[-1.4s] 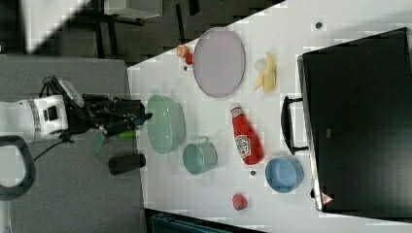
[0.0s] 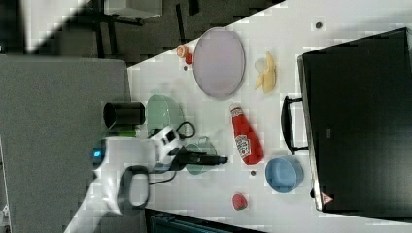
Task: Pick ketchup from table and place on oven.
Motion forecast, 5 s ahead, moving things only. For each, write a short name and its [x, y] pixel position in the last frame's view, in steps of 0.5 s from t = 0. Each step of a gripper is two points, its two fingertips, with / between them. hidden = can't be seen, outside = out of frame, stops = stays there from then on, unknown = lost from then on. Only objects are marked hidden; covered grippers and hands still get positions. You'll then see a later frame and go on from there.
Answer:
red ketchup bottle: [247, 136] [247, 136] [242, 134] [235, 129] [204, 128] [159, 129] [171, 105] [216, 96] [277, 100] [338, 103] [356, 106]
robot gripper: [226, 159]/[227, 161] [240, 144]/[234, 146] [247, 138]/[237, 140] [247, 138]/[236, 142] [220, 142]/[210, 145] [179, 147]/[170, 150] [193, 128]/[184, 133] [233, 122]/[223, 128] [285, 126]/[275, 132] [338, 130]/[326, 136] [290, 131]/[286, 140]

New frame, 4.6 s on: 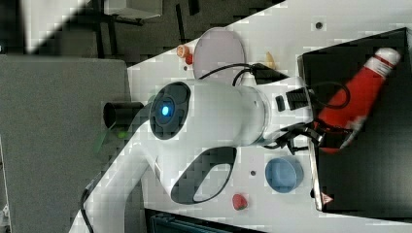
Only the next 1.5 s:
robot gripper: [352, 131]/[341, 138] [266, 131]/[265, 141] [180, 130]/[189, 144] [105, 129]/[122, 147]

